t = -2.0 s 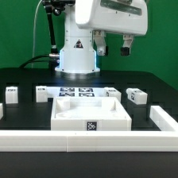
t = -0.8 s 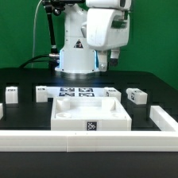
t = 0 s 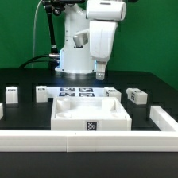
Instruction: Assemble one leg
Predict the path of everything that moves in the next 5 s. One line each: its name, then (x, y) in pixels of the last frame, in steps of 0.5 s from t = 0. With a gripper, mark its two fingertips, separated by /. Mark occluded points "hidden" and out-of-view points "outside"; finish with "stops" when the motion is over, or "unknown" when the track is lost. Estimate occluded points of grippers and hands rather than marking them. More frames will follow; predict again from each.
white square tabletop: (89, 114) (89, 114) (89, 114) (88, 114) (85, 115) (88, 116) (118, 121) (124, 122) stops
gripper: (100, 78)/(102, 72) (95, 97)/(94, 88) (90, 110)/(90, 100) (90, 110)/(90, 103) (90, 106)/(90, 105) (92, 107)/(92, 106) (117, 111)/(117, 110) (122, 113)/(121, 110) (123, 117)/(119, 107) (128, 103)/(126, 95) (133, 90)/(135, 83)

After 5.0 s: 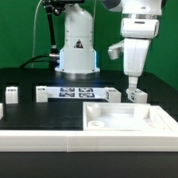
white table leg with tags: (137, 96) (137, 96) (137, 96) (137, 96) (137, 96) (137, 96) (137, 96) (137, 96) (138, 95) (140, 91) (144, 77)
gripper: (133, 90)/(135, 83) (130, 86)/(144, 82) (131, 87)/(153, 85) (136, 91)/(159, 89) (134, 90)/(157, 89) (134, 91)/(156, 90) (132, 97)/(153, 95) (131, 98)/(151, 98) (136, 98)/(145, 98) (138, 86)/(148, 86) (141, 78)/(151, 78)

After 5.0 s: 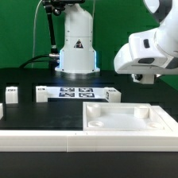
white table leg with tags: (144, 77) (146, 75) (150, 76) (151, 77) (152, 80) (156, 99) (168, 104) (168, 101) (163, 101) (158, 103) (157, 106)
gripper: (141, 78)/(151, 78) (141, 71)/(153, 70) (145, 74)/(157, 73) (146, 69)/(159, 68) (144, 69)/(158, 68) (148, 93)/(162, 92) (162, 96)/(176, 95) (162, 91)/(176, 89) (157, 93)/(171, 91) (149, 96)/(163, 95) (150, 101)/(164, 100)

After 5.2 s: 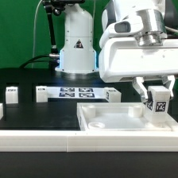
white square tabletop: (121, 122) (121, 122) (121, 122) (121, 122) (121, 122) (121, 122) (122, 122) (124, 121) stops
gripper: (151, 101)/(165, 100) (142, 102)/(172, 100) (143, 99)/(173, 97) (141, 101)/(173, 98) (139, 101)/(170, 97) (146, 100)/(165, 97) (149, 100)/(163, 98) (151, 99)/(167, 99) (152, 98)/(166, 101) (147, 97)/(171, 101) (139, 99)/(175, 100)

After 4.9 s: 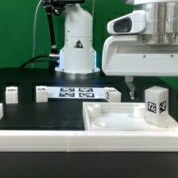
gripper: (140, 98)/(176, 100) (141, 102)/(174, 98) (148, 102)/(166, 99) (150, 101)/(166, 100) (157, 100)/(171, 103) (157, 99)/(172, 104) (151, 98)/outside (147, 103)/outside (145, 104)/(176, 101) (154, 104)/(168, 102) (152, 104)/(168, 104)

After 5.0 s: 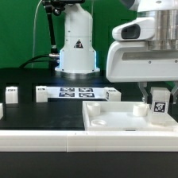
gripper: (152, 104)/(168, 104) (154, 104)/(168, 106) (154, 104)/(166, 107) (144, 102)/(176, 106) (144, 102)/outside (144, 103)/(174, 101) (152, 103)/(167, 102) (151, 103)/(166, 104) (155, 102)/(167, 106) (148, 102)/(176, 107) (149, 101)/outside

